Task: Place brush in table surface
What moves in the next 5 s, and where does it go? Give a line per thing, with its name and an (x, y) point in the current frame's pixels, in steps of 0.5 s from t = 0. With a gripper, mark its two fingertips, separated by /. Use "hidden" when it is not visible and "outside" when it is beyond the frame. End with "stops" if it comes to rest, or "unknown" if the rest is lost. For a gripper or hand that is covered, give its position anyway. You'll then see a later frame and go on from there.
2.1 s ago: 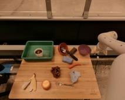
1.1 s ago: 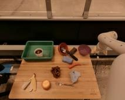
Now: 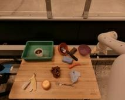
robot's right gripper: (93, 52)/(107, 53) (88, 50)/(101, 49) (78, 49)/(89, 46) (72, 50)/(82, 45) (71, 51)/(81, 46) (65, 52)/(73, 47) (63, 54)/(71, 49) (63, 55)/(70, 50) (64, 55)/(68, 52) (66, 53)/(66, 53) (66, 53)/(66, 52)

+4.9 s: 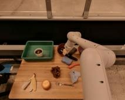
black-handled metal brush utensil: (68, 55) (69, 51) (71, 47) (79, 48) (81, 52) (79, 54) (73, 55) (65, 53) (63, 53) (61, 54) (51, 57)
red bowl: (62, 49) (62, 49) (61, 47) stops
robot's right gripper: (66, 53)/(66, 53) (67, 49)/(67, 49) (68, 45)/(69, 45) (75, 46)/(76, 46) (79, 49)/(80, 49) (77, 51)/(78, 51) (71, 52)/(72, 52) (62, 52)/(62, 51) (60, 52)/(61, 51) (60, 53)/(60, 52) (50, 56)/(50, 56)

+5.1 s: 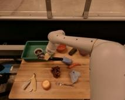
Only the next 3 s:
black-handled metal brush utensil: (50, 58) (44, 61) (38, 64) (35, 66) (37, 66) (37, 67) (38, 68)
robot's right gripper: (48, 57)/(48, 56) (39, 61)/(39, 60) (34, 64)/(35, 64) (35, 66)/(35, 65) (35, 69)/(37, 63) (36, 69)/(38, 61) (38, 65)/(40, 57)

